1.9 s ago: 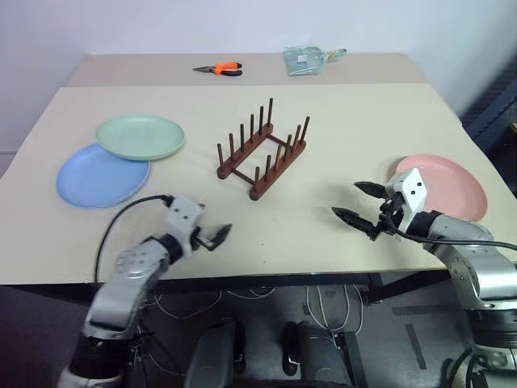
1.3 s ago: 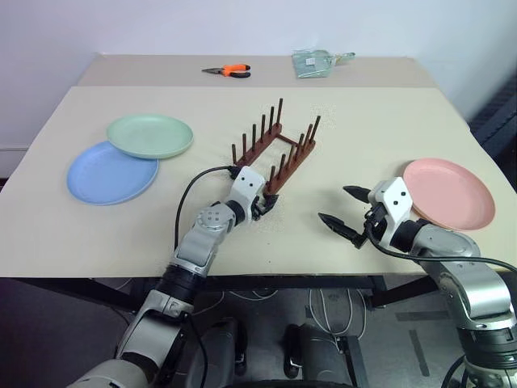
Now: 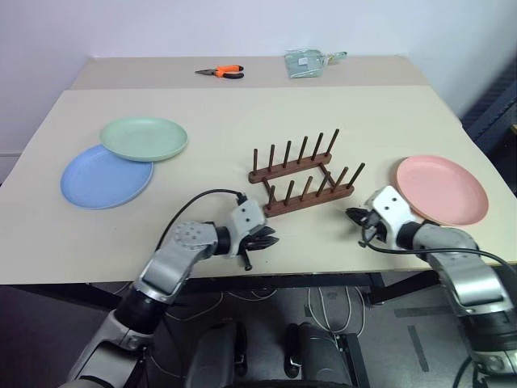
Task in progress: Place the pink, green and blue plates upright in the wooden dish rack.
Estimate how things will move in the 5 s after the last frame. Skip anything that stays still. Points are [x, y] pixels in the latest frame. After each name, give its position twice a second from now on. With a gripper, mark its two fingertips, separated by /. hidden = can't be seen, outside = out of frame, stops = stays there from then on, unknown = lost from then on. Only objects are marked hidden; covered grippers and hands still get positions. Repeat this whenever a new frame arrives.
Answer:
wooden dish rack: [303, 177] [297, 166] [292, 152] [295, 152] [297, 152] [298, 152] [298, 152] [300, 151] [296, 151] stops
pink plate: [442, 190] [438, 188] [434, 185] [435, 154] [395, 52] [354, 89] [348, 118] [350, 124] [347, 123] stops
green plate: [144, 139] [140, 140] [136, 142] [140, 140] [142, 139] [143, 139] [143, 138] [145, 136] [141, 137] [211, 91] [246, 84]
left gripper: [275, 230]/[279, 239] [269, 215]/[273, 220] [256, 203]/[261, 206] [265, 200]/[270, 207] [250, 192]/[255, 199] [248, 186]/[256, 194] [237, 173]/[258, 191] [126, 144]/[141, 153] [105, 146]/[109, 151] [176, 94]/[180, 96] [204, 77]/[210, 78]
right gripper: [346, 213]/[348, 209] [363, 206]/[370, 202] [395, 200]/[409, 195] [402, 167]/[407, 163] [394, 42]/[400, 40] [361, 60]/[369, 58] [362, 60]/[387, 55] [293, 148]/[313, 107] [263, 201]/[279, 157] [252, 180]/[269, 134] [248, 150]/[258, 111]

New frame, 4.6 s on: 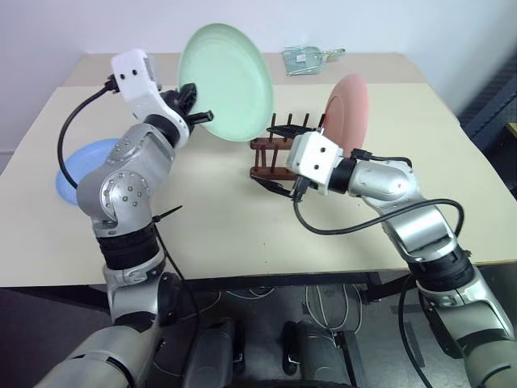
pink plate: [346, 123] [342, 123] [340, 122] [338, 121] [337, 120] [334, 120] [343, 121] [339, 121] [335, 120] [339, 121] [340, 122]
green plate: [225, 82] [245, 85] [275, 72] [316, 63] [303, 110] [296, 119] [306, 120] [302, 120] [298, 120] [302, 120] [303, 120]
blue plate: [103, 172] [100, 173] [98, 174] [96, 176] [95, 176] [91, 178] [100, 174] [159, 117] [222, 53] [236, 32] [243, 34]
left gripper: [191, 84]/[195, 85] [201, 71]/[208, 72] [187, 97]/[202, 102] [182, 167]/[206, 178] [194, 171]/[217, 184] [85, 129]/[124, 125] [49, 197]/[67, 187] [115, 131]/[120, 129] [142, 74]/[152, 73] [100, 107]/[123, 103] [133, 155]/[159, 155]
right gripper: [250, 176]/[267, 129] [248, 146]/[256, 114] [274, 102]/[276, 96] [308, 65]/[313, 63] [294, 96]/[299, 94] [279, 78]/[308, 45] [248, 132]/[277, 78] [232, 159]/[248, 107] [224, 143]/[234, 100] [220, 90]/[234, 68] [226, 38]/[245, 32]

